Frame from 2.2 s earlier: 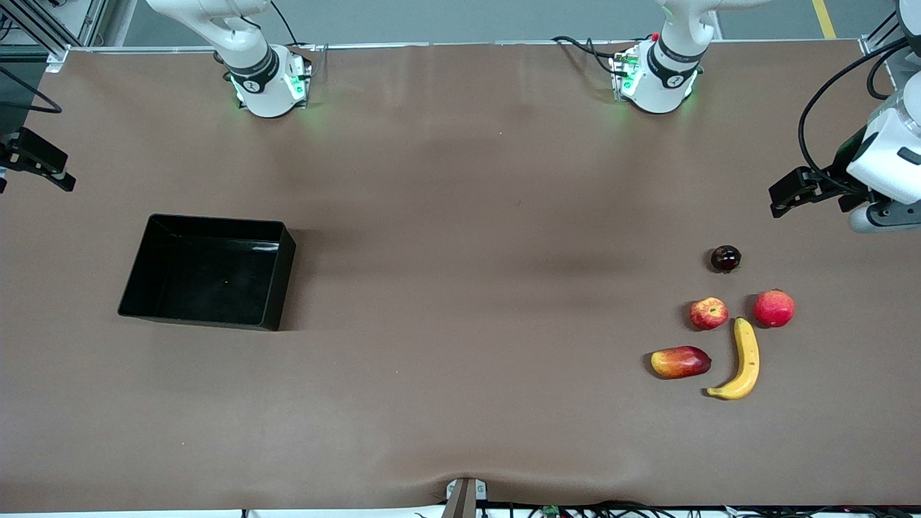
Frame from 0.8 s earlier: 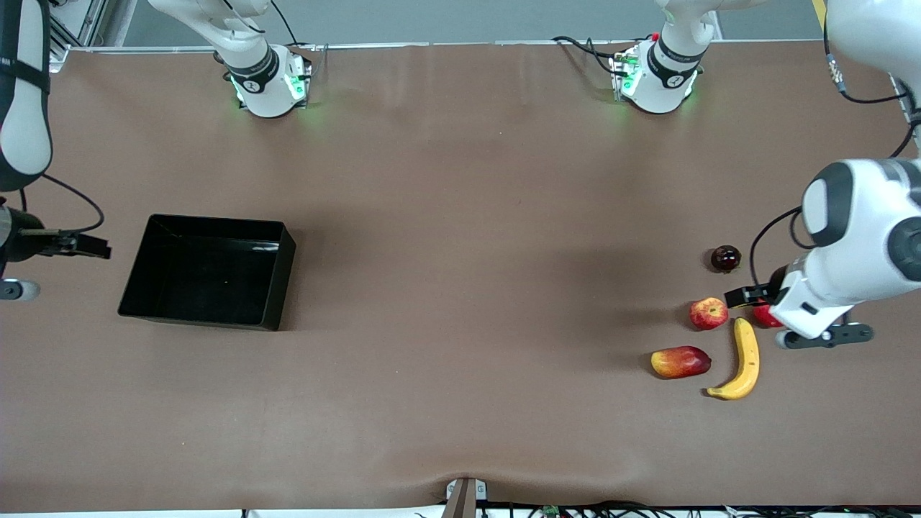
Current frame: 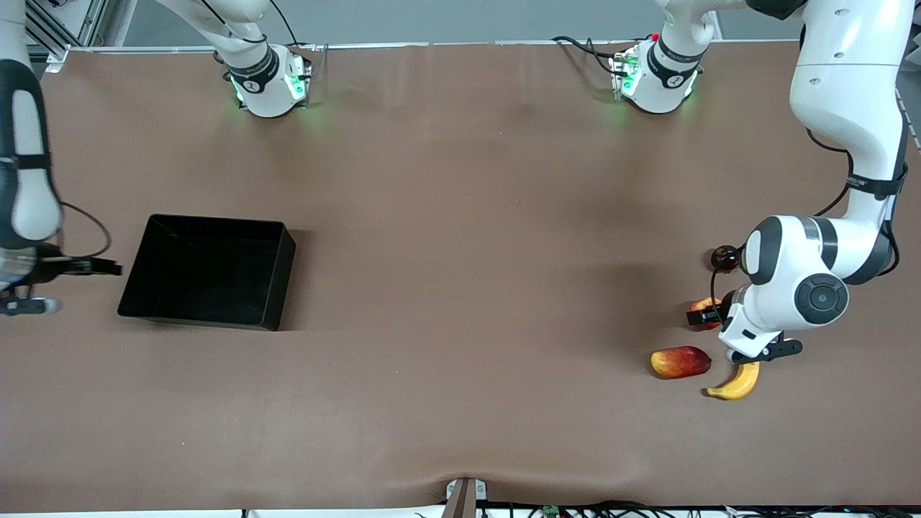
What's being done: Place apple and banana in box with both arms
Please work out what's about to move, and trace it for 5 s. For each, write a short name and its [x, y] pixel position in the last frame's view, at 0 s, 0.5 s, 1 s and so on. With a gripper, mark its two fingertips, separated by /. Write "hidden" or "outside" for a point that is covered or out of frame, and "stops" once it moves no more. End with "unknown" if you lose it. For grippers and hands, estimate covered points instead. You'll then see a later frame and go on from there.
black box: [209, 272] [209, 263] [209, 253] [244, 245] [337, 248] [416, 261] [472, 279] [479, 280] [484, 280] stops
red-yellow apple: [708, 312] [717, 316] [727, 319] [751, 317] [791, 303] [804, 293] [792, 289] [767, 280] [742, 271] hidden hidden
robot's left gripper: [693, 318]/[733, 309] [688, 321]/[727, 313] [701, 324]/[729, 317] [741, 323]/[773, 314] [777, 315]/[814, 304] [790, 299]/[830, 289] [774, 298]/[813, 289] [766, 287]/[805, 279] [745, 278]/[785, 271] [698, 265]/[738, 263] [616, 253]/[652, 252]
robot's right gripper: [80, 270]/[118, 270] [136, 266]/[144, 266] [131, 257]/[134, 257] [165, 252]/[167, 251] [257, 249]/[259, 249] [356, 262]/[358, 262] [401, 274]/[404, 274] [411, 274]/[431, 275] [351, 267]/[395, 269] [260, 250]/[309, 254] [65, 244]/[128, 233]

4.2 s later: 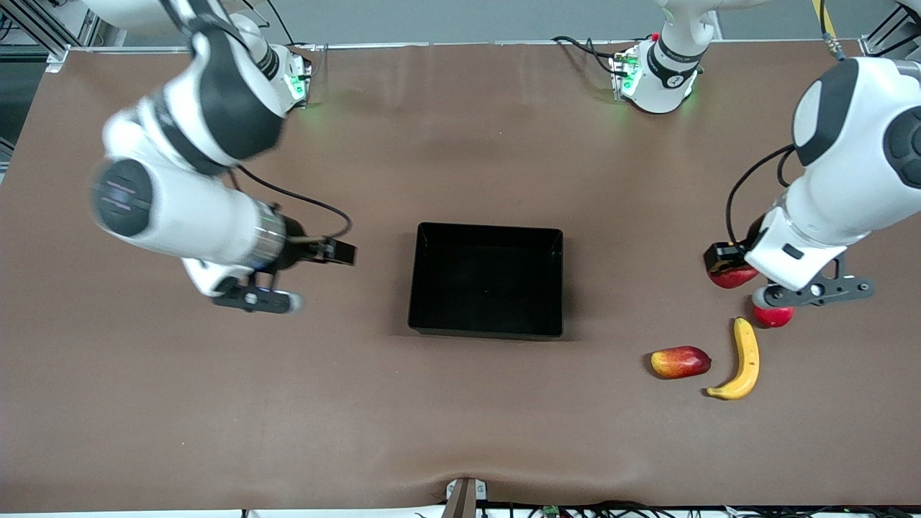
red-yellow apple: [731, 266] hidden hidden hidden hidden hidden [512, 259] stops
robot's left gripper: [714, 272]/[754, 267] [665, 253]/[703, 252] [593, 253]/[627, 252] [538, 254]/[570, 252] [497, 264]/[525, 261] [499, 265]/[525, 260] [510, 281]/[550, 272] [623, 316]/[670, 310] [715, 354]/[763, 352] [744, 365]/[788, 365] [729, 359]/[763, 359]
robot's right gripper: [306, 256]/[353, 260] [187, 248]/[237, 245] [44, 232]/[111, 220] [54, 222]/[114, 213] [28, 214]/[89, 203] [11, 205]/[74, 194] [17, 199]/[78, 194] [10, 198]/[72, 194] [0, 196]/[64, 193] stops

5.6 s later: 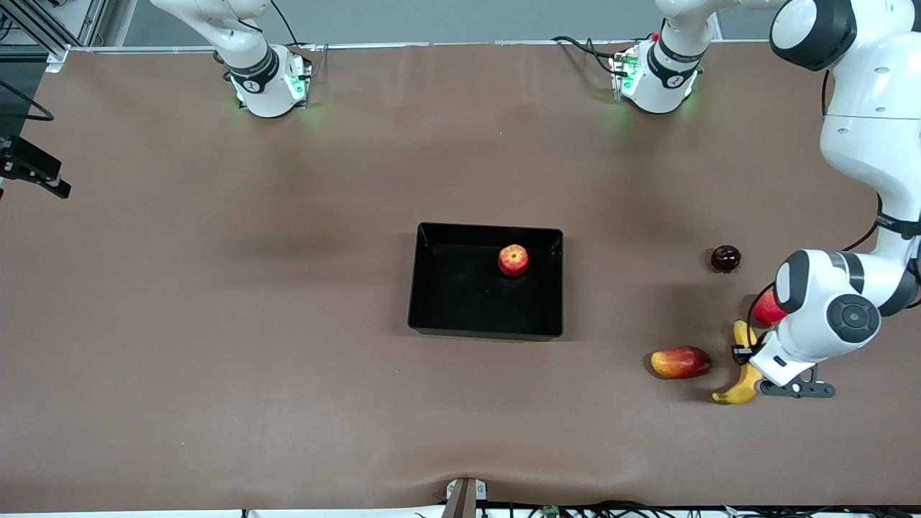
yellow banana: [747, 366] [773, 372] [715, 342] [591, 303] [508, 277] [482, 280] [471, 281] stops
robot's left gripper: [741, 362]/[756, 363] [772, 370]/[791, 371] [713, 336]/[733, 337] [580, 293]/[597, 290] [499, 265]/[514, 262] [476, 273]/[490, 271] [470, 277]/[484, 275] [463, 284]/[488, 279] [515, 305]/[562, 296] [705, 294]/[760, 283] [786, 260]/[847, 252]
robot's right gripper: [2, 197]/[65, 193] [2, 197]/[66, 193] [3, 197]/[66, 193] [2, 197]/[66, 193] [5, 194]/[68, 191] [6, 193]/[69, 189] [8, 192]/[70, 188] [8, 192]/[71, 188] [38, 188]/[100, 181] [29, 186]/[93, 179] [27, 186]/[91, 179]

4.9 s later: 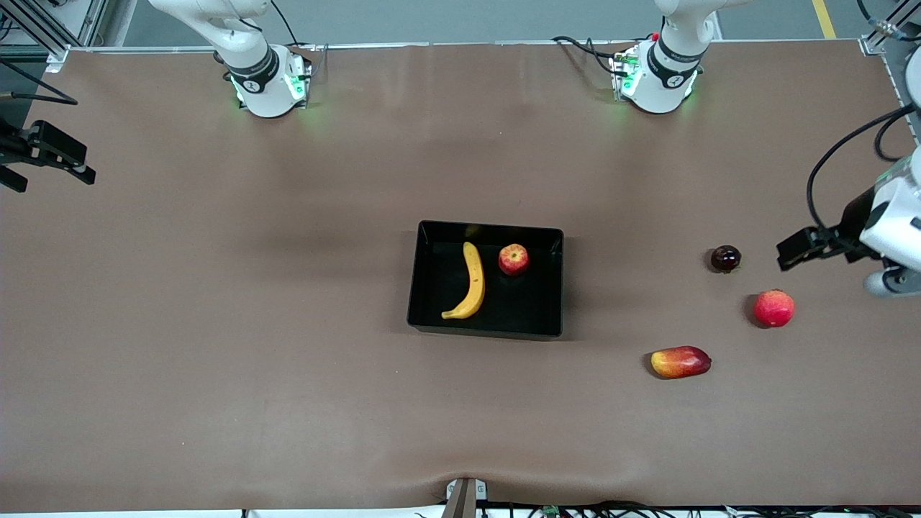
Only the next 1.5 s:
robot's left gripper: [783, 265]/[843, 258] [791, 214]/[856, 209] [773, 180]/[837, 176] [771, 180]/[835, 176]

